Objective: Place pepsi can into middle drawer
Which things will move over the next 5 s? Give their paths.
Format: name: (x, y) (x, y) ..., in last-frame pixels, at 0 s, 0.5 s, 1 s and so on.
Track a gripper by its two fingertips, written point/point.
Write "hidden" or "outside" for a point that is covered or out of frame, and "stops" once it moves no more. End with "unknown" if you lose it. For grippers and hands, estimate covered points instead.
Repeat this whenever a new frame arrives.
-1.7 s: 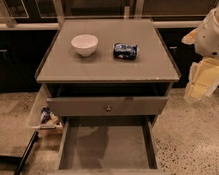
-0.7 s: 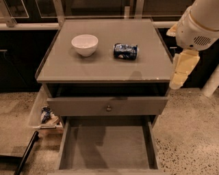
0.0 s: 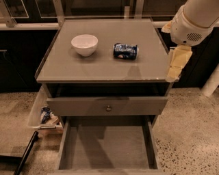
robot gripper with yellow fingers: (169, 80)/(162, 30) (168, 76)/(162, 27) (159, 71)/(156, 26) (149, 68)/(148, 28) (145, 67)/(145, 28) (143, 66)/(144, 28) (137, 64)/(141, 28) (132, 62)/(137, 29) (130, 62)/(134, 32) (127, 62)/(131, 35) (125, 60)/(128, 39)

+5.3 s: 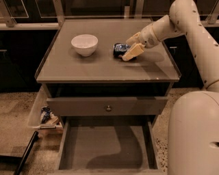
blue pepsi can: (126, 52) (124, 52) (124, 52) (124, 52) (125, 52) (130, 53) (139, 59) (146, 76) (146, 88) (146, 100) (142, 116)
robot gripper with yellow fingers: (124, 59)/(127, 42) (124, 55)/(125, 44) (124, 55)/(125, 43) (124, 55)/(125, 43) (124, 56)/(126, 44) (129, 57)/(131, 43) (138, 64)/(140, 48) (145, 82)/(148, 65) (145, 94)/(149, 78) (145, 106)/(149, 91) (141, 122)/(144, 107)

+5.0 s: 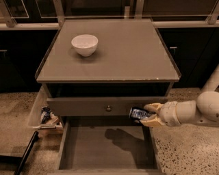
blue pepsi can: (142, 116) (138, 124) (136, 127) (131, 131) (126, 136) (124, 138) (123, 138) (122, 140) (122, 141) (122, 142) (122, 144)
robot gripper with yellow fingers: (141, 122)/(144, 107) (137, 130)/(140, 115) (135, 133)/(138, 119) (130, 137)/(133, 124) (125, 141)/(129, 129) (122, 143)/(127, 132) (121, 144)/(126, 132) (120, 145)/(125, 133) (119, 147)/(124, 134) (124, 153)/(131, 130) (128, 158)/(137, 126)

